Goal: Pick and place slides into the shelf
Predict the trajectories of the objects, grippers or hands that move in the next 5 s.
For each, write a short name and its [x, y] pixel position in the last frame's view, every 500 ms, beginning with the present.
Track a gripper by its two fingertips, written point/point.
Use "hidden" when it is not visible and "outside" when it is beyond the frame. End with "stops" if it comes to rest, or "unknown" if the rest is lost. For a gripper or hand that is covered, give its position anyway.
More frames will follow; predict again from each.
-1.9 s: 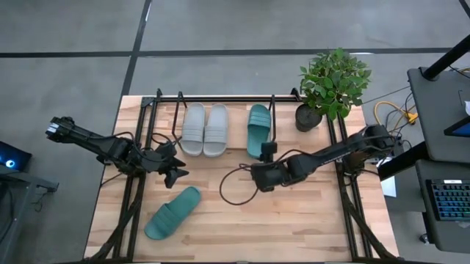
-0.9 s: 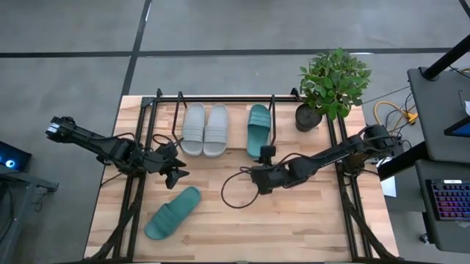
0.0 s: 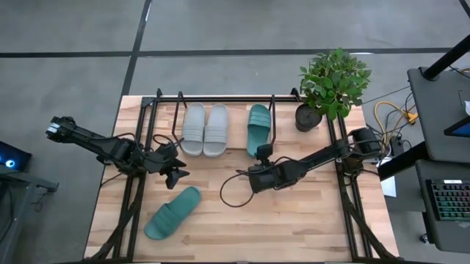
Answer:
robot's left gripper: [187, 166]/[189, 173] [187, 166]/[190, 173] [187, 166]/[190, 173] [187, 166]/[190, 173] [187, 166]/[190, 173] [187, 166]/[189, 173] [187, 166]/[189, 174] [187, 166]/[189, 174] [185, 175]/[186, 183] [171, 202]/[170, 208] [174, 212]/[171, 219]
robot's right gripper: [255, 163]/[255, 154] [255, 156]/[256, 147] [256, 153]/[257, 150] [258, 148]/[259, 146] [261, 151]/[262, 149] [263, 159]/[263, 153] [264, 168]/[264, 160] [262, 170]/[262, 161] [248, 186]/[248, 176] stops

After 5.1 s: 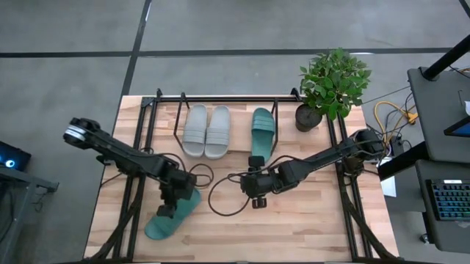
teal slide: [172, 213] [171, 214] [171, 215] [179, 204] [194, 186] [207, 165] [212, 144] [214, 143] [218, 144] [221, 144] [226, 143]
robot's left gripper: [176, 212]/[173, 219] [172, 212]/[169, 219] [166, 219]/[164, 224] [168, 221]/[168, 221] [186, 204]/[186, 204] [207, 177]/[207, 177] [212, 156]/[212, 156] [217, 155]/[217, 155] [222, 152]/[222, 152] [224, 157]/[224, 157] [225, 159]/[226, 162]
robot's right gripper: [245, 187]/[245, 178] [246, 187]/[246, 178] [247, 186]/[246, 178] [247, 186]/[247, 178] [250, 178]/[250, 172] [263, 154]/[266, 148] [269, 154]/[273, 147] [256, 163]/[261, 149] [252, 164]/[257, 147] [250, 158]/[252, 146] [254, 151]/[254, 150]

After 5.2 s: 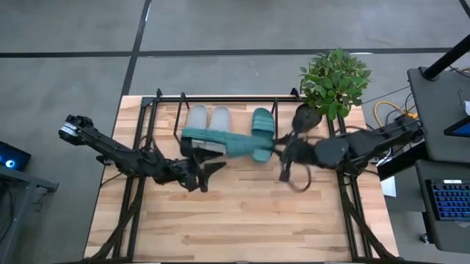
teal slide: [229, 142] [247, 139] [258, 138] [259, 141] [259, 145] [259, 149] [258, 145] [255, 135] [253, 125] [240, 116] [241, 111]
robot's left gripper: [222, 152]/[225, 160] [206, 139]/[210, 148] [216, 149]/[215, 152] [224, 144]/[222, 145] [227, 141]/[224, 140] [228, 138]/[225, 138] [227, 135]/[227, 135] [223, 126]/[224, 127] [223, 126]/[224, 128] [221, 129]/[223, 131] [226, 127]/[227, 129]
robot's right gripper: [262, 145]/[263, 143] [287, 134]/[287, 133] [290, 140]/[290, 139] [291, 145]/[292, 144] [289, 151]/[290, 150] [287, 154]/[288, 153] [287, 154]/[288, 151] [287, 137]/[289, 130] [289, 137]/[291, 128] [295, 137]/[296, 128] [286, 148]/[287, 140]

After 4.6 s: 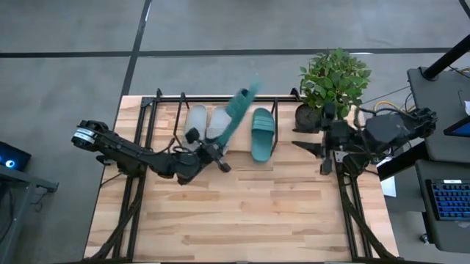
teal slide: [236, 114] [242, 111] [242, 111] [235, 117] [235, 123] [238, 122] [236, 121] [235, 120] [236, 123] stops
robot's left gripper: [225, 133]/[227, 134] [226, 126]/[227, 128] [227, 130]/[228, 132] [221, 138]/[223, 140] [220, 143]/[221, 144] [227, 144]/[228, 145] [229, 143]/[231, 144] [228, 144]/[230, 145] [230, 147]/[232, 149] [236, 152]/[239, 154] [234, 151]/[236, 153]
robot's right gripper: [293, 141]/[293, 131] [286, 150]/[286, 141] [287, 149]/[288, 141] [288, 149]/[288, 141] [289, 149]/[290, 142] stops

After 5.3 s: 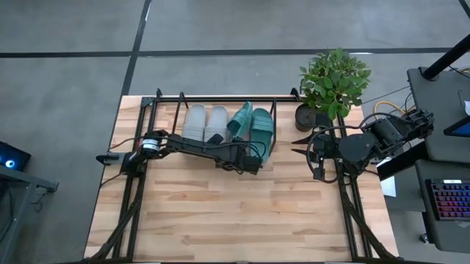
robot's left gripper: [229, 149]/[230, 151] [225, 147]/[230, 154] [225, 151]/[232, 162] [226, 149]/[233, 161] [230, 137]/[233, 145] [201, 139]/[201, 141] [190, 158]/[190, 159] [180, 151]/[180, 152] stops
robot's right gripper: [292, 149]/[292, 144] [292, 149]/[292, 144] [292, 148]/[292, 144] [292, 150]/[292, 145] [284, 162]/[284, 157] [262, 156]/[263, 149] [243, 141]/[245, 133] [232, 137]/[233, 129] [237, 129]/[237, 122] stops

